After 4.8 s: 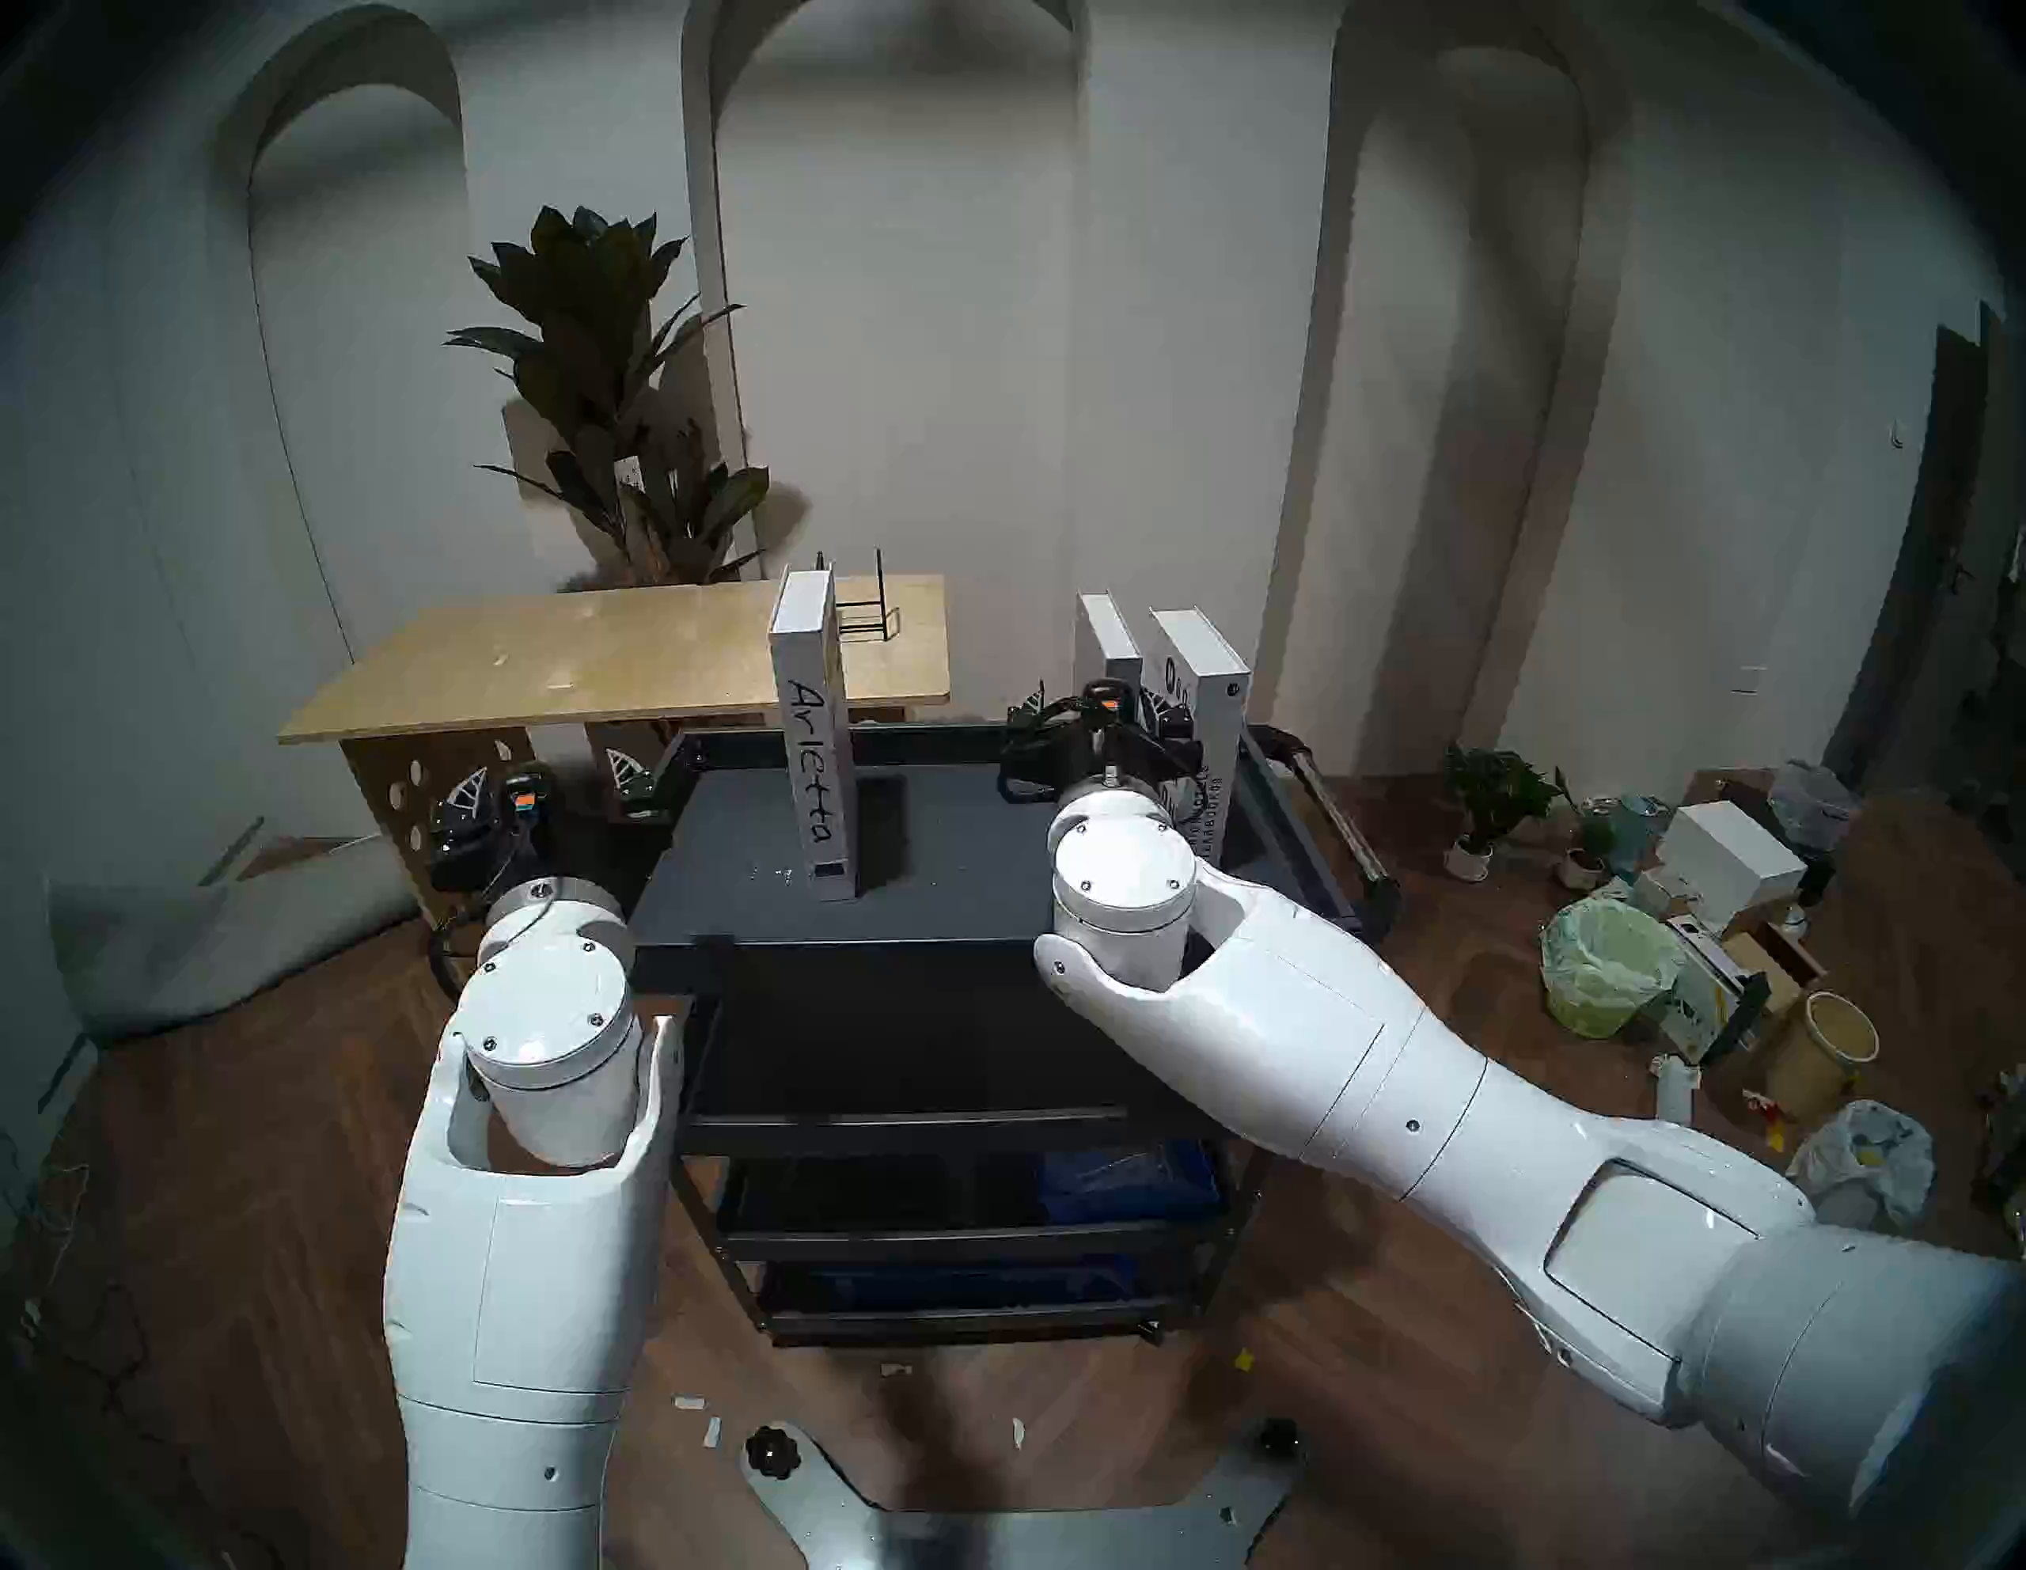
thin white book: (1105, 738) (1092, 735) (1074, 727) (1037, 717) (1016, 723) (1000, 731) stops
robot's right gripper: (1123, 691)/(1030, 692) (1119, 688)/(1029, 689) (1076, 683)/(1050, 683) (1033, 666)/(1008, 666) (1015, 683)/(991, 683) (993, 679)/(969, 678) (988, 678)/(964, 677) (991, 681)/(967, 680) (995, 685)/(971, 684) (993, 693)/(962, 693) (1022, 707)/(935, 709)

